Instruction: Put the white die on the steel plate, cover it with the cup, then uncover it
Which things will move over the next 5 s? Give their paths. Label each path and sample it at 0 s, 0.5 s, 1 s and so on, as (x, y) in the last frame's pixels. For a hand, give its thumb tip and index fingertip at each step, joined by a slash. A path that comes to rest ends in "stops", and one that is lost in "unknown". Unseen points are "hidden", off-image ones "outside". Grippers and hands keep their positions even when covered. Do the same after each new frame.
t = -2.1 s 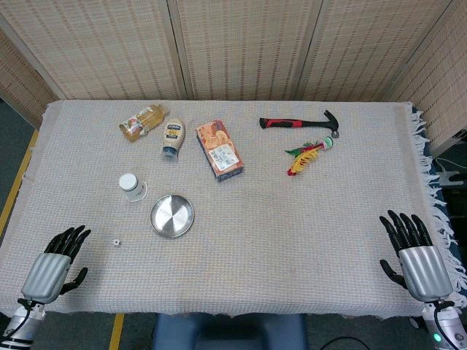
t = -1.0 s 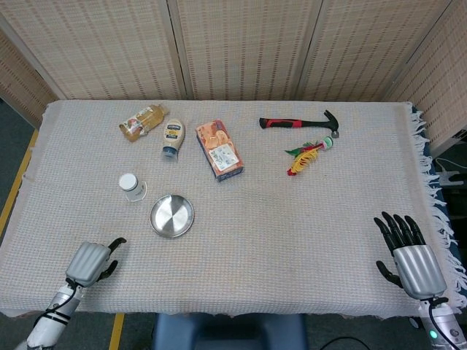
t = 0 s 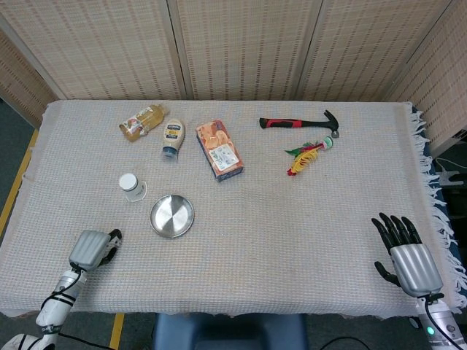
white die: (117, 243) (117, 242) (138, 229) (166, 213) (174, 218) stops
white paper cup: (133, 187) (133, 187) (133, 187) (133, 187) (133, 187) (133, 187) (133, 187) (133, 187) (134, 187) (146, 196) (162, 210)
left robot hand: (116, 248)/(120, 237) (117, 246)/(120, 238) (136, 233)/(140, 224) (164, 217)/(169, 209) (163, 215)/(173, 192) (134, 201)/(137, 166) (126, 196)/(131, 170) (128, 194)/(133, 170) (130, 192)/(135, 172) (140, 202)/(146, 181) (154, 216)/(161, 195)

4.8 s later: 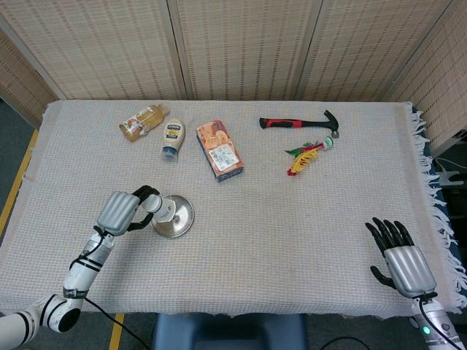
white die: (174, 218) hidden hidden hidden hidden hidden hidden hidden hidden (145, 210) (145, 210)
white paper cup: (160, 208) (165, 213) (164, 210) (163, 214) (156, 208) (150, 206) (146, 203) (149, 205) (133, 204) (117, 216) (107, 223)
round steel plate: (172, 216) (172, 216) (167, 214) (165, 215) (160, 212) stops
left robot hand: (152, 214)/(158, 192) (158, 219)/(165, 198) (157, 217)/(164, 197) (159, 221)/(166, 200) (152, 216)/(160, 196) (150, 216)/(158, 195) (148, 212)/(154, 192) (149, 214)/(154, 193) (133, 209)/(135, 188) (118, 220)/(118, 199) (103, 228)/(98, 198)

